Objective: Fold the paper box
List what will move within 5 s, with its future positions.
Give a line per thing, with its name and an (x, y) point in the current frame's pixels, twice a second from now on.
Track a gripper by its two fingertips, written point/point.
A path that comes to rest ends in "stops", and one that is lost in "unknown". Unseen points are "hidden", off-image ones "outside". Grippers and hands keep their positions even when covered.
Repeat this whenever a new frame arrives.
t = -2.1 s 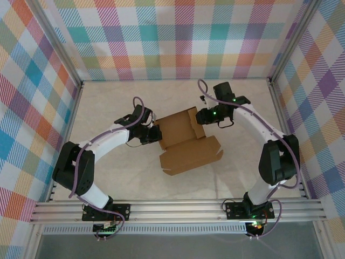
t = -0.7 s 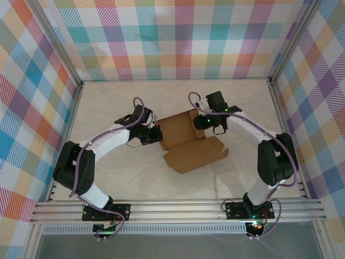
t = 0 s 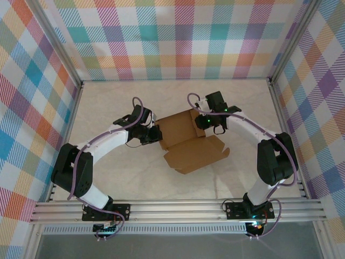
brown cardboard box: (189, 141) (190, 140) (190, 140) (191, 139) (191, 139) (190, 139) (188, 137) (185, 143) (178, 137) stops
robot's left gripper: (161, 138)/(162, 138) (162, 137)/(162, 136) (162, 137)/(162, 136) (162, 136)/(162, 136) (163, 136)/(163, 136) (163, 136)/(164, 136) (161, 141)/(161, 140) (154, 149)/(160, 146) (149, 145)/(166, 136) (149, 120)/(164, 113) (156, 125)/(165, 121)
robot's right gripper: (197, 123)/(201, 121) (196, 125)/(201, 123) (200, 123)/(201, 123) (199, 123)/(203, 122) (195, 121)/(205, 118) (196, 114)/(212, 110) (202, 113)/(219, 110) (203, 118)/(220, 115) (205, 117)/(222, 116) (219, 120)/(236, 122) (204, 142)/(218, 146)

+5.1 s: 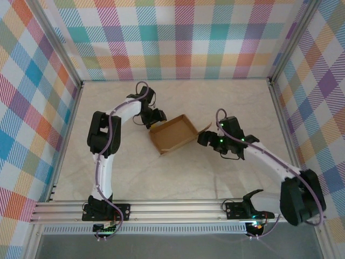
brown cardboard box: (177, 135) (188, 126) (194, 121) (194, 120) (195, 120) (196, 120) (195, 120) (194, 119) (196, 118) stops
robot's left gripper: (156, 126)/(165, 122) (157, 144)/(167, 138) (152, 131)/(167, 125) (161, 123)/(173, 124) (164, 135)/(170, 134) (171, 147)/(177, 145) (168, 139)/(178, 137) (172, 139)/(178, 138) (174, 140)/(180, 139) stops
robot's right gripper: (200, 140)/(212, 145) (196, 108)/(207, 116) (225, 102)/(236, 113) (231, 131)/(242, 141) (210, 146)/(217, 150) (209, 143)/(215, 146) (210, 139)/(215, 140) (213, 137)/(213, 137) (212, 135)/(213, 135) (213, 135)/(213, 135) (210, 138)/(219, 137)

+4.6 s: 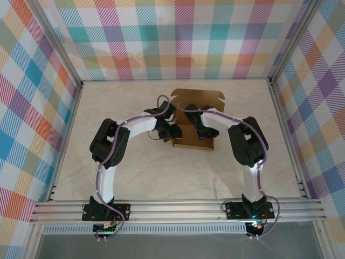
brown cardboard box: (196, 118) (198, 118) (201, 119) (200, 119) (199, 119) (198, 118) (197, 116) (201, 117) (201, 117) (198, 120) (193, 127)
robot's left gripper: (175, 140)/(180, 138) (176, 140)/(182, 138) (177, 138)/(183, 137) (177, 139)/(183, 137) (177, 139)/(183, 137) (177, 139)/(183, 137) (177, 139)/(183, 137) (175, 136)/(184, 134) (176, 133)/(186, 130) (176, 138)/(185, 135) (168, 143)/(177, 141)
robot's right gripper: (213, 135)/(213, 135) (209, 136)/(220, 135) (217, 133)/(227, 134) (217, 138)/(217, 138) (214, 137)/(215, 137) (213, 138)/(214, 138) (208, 133)/(218, 133) (217, 129)/(231, 132) (224, 134)/(230, 138) (217, 139)/(222, 143) (217, 143)/(225, 148)

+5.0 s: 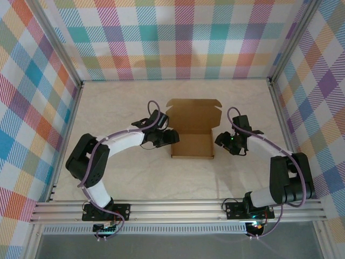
brown cardboard box: (193, 127) (193, 127) (193, 127) (193, 127) (193, 127) (192, 126) (191, 126) (191, 126) (191, 125) (185, 129) (183, 130)
robot's left gripper: (167, 143)/(177, 141) (155, 129)/(169, 129) (142, 106)/(155, 111) (145, 108)/(157, 114) (146, 111)/(158, 117) (147, 112)/(160, 118) (148, 111)/(161, 117) (148, 111)/(161, 117) (148, 110)/(161, 117) (151, 104)/(162, 112) (155, 111)/(159, 116)
robot's right gripper: (217, 143)/(225, 148) (215, 126)/(228, 127) (218, 109)/(228, 101) (217, 106)/(221, 101) (217, 111)/(219, 108) (217, 111)/(218, 110) (217, 112)/(218, 110) (217, 112)/(218, 110) (217, 111)/(217, 111) (210, 115)/(210, 115) (208, 115)/(208, 115)

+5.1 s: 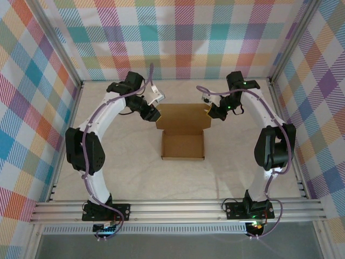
brown cardboard box: (183, 130) (183, 130) (183, 130) (183, 129) (182, 123) (182, 118) (184, 118) (185, 120) (186, 124) (187, 127) (189, 129)
robot's left gripper: (155, 113)/(159, 117) (156, 112)/(158, 114) (157, 113)/(159, 115) (159, 114)/(159, 114) (159, 106)/(159, 106) (161, 104)/(161, 104) (165, 106)/(165, 106) (167, 108)/(167, 108) (167, 112)/(167, 112) (167, 117)/(167, 117) (169, 120)/(169, 120)
robot's right gripper: (208, 115)/(208, 115) (208, 115)/(208, 115) (208, 116)/(208, 116) (207, 115)/(207, 115) (204, 107)/(204, 107) (201, 107)/(201, 107) (204, 106)/(204, 106) (204, 111)/(205, 111) (204, 114)/(205, 114) (205, 120)/(205, 120) (198, 125)/(211, 127)

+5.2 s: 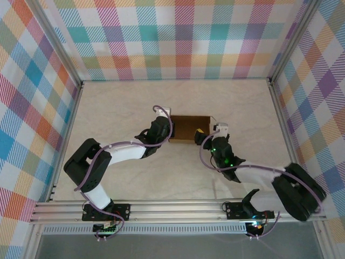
brown cardboard box: (190, 129) (191, 128) (192, 128) (191, 128) (191, 129) (190, 130) (189, 131) (188, 132) (187, 132) (185, 132) (183, 131)
robot's left gripper: (169, 120)/(169, 120) (170, 119)/(170, 119) (169, 121)/(174, 122) (157, 132)/(175, 137) (158, 118)/(174, 118) (165, 129)/(176, 127) (165, 136)/(172, 135) (163, 136)/(174, 134) (165, 130)/(170, 128) (164, 129)/(167, 127) (162, 129)/(165, 127)
robot's right gripper: (200, 130)/(217, 131) (204, 128)/(223, 125) (197, 105)/(216, 106) (196, 115)/(214, 116) (197, 126)/(214, 126) (206, 125)/(219, 129) (206, 136)/(215, 139) (205, 131)/(217, 136) (208, 127)/(217, 134) (204, 126)/(214, 135) (198, 126)/(205, 135)

